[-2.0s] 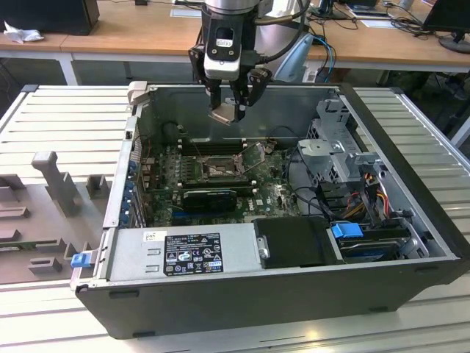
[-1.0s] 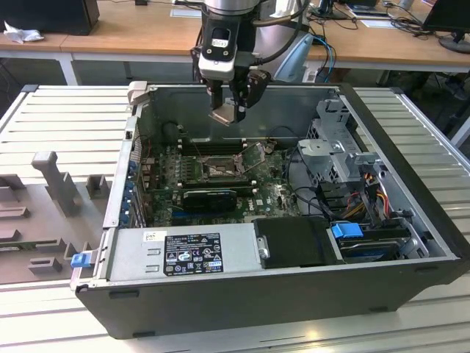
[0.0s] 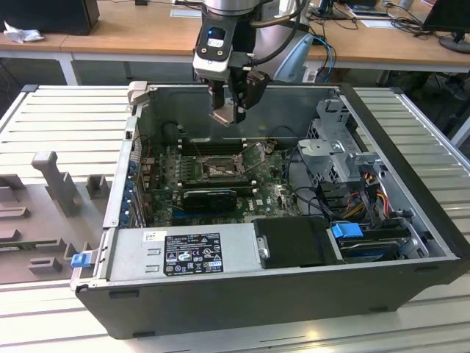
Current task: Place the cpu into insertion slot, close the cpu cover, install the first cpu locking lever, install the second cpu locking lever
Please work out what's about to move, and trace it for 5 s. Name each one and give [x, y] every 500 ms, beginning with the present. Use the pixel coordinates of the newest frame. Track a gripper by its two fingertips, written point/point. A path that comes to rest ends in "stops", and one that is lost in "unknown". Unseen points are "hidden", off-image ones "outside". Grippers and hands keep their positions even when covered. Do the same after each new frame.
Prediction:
square silver CPU: [227, 114] [228, 115] [228, 115] [228, 115] [229, 116] [229, 117] [230, 117] [230, 118] [230, 119] [230, 120] [230, 123]
gripper: [237, 122]/[220, 110] [237, 122]/[220, 110] [237, 123]/[221, 110] [237, 123]/[222, 111] [237, 124]/[223, 111] [236, 125]/[224, 111] [236, 126]/[225, 112] [235, 127]/[227, 112] [235, 128]/[228, 113] stops

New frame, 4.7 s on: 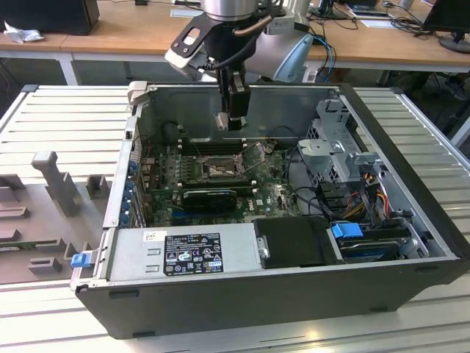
square silver CPU: [231, 121] [230, 125] [230, 129] [229, 134] [229, 136] [229, 139] [228, 141] [228, 142] [228, 144] stops
gripper: [234, 130]/[228, 115] [232, 133]/[229, 117] [231, 138]/[229, 122] [230, 143]/[227, 128] [230, 146]/[227, 131] [230, 148]/[227, 133] [229, 150]/[226, 135] [229, 152]/[226, 136] [229, 153]/[226, 138] stops

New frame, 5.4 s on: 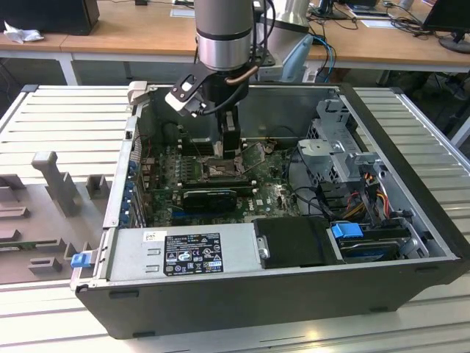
square silver CPU: [227, 149] [226, 152] [226, 153] [225, 157] [225, 161] [225, 164] [223, 165] stops
gripper: [229, 158]/[226, 143] [228, 161]/[225, 146] [227, 163]/[226, 148] [227, 166]/[225, 151] [226, 171]/[225, 155] [226, 173]/[225, 158] [222, 174]/[221, 159] stops

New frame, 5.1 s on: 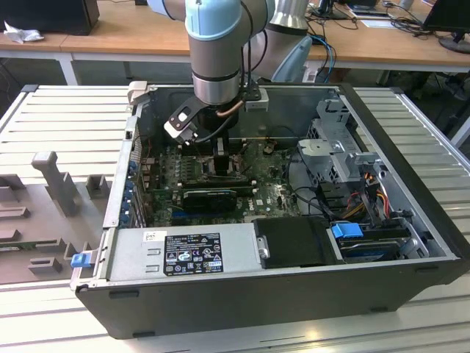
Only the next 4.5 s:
gripper: [221, 176]/[220, 162] [221, 176]/[220, 162] [221, 175]/[220, 158] [221, 168]/[221, 162] [221, 164]/[221, 163] [221, 162]/[221, 162] [221, 161]/[221, 161] [224, 161]/[224, 161] stops

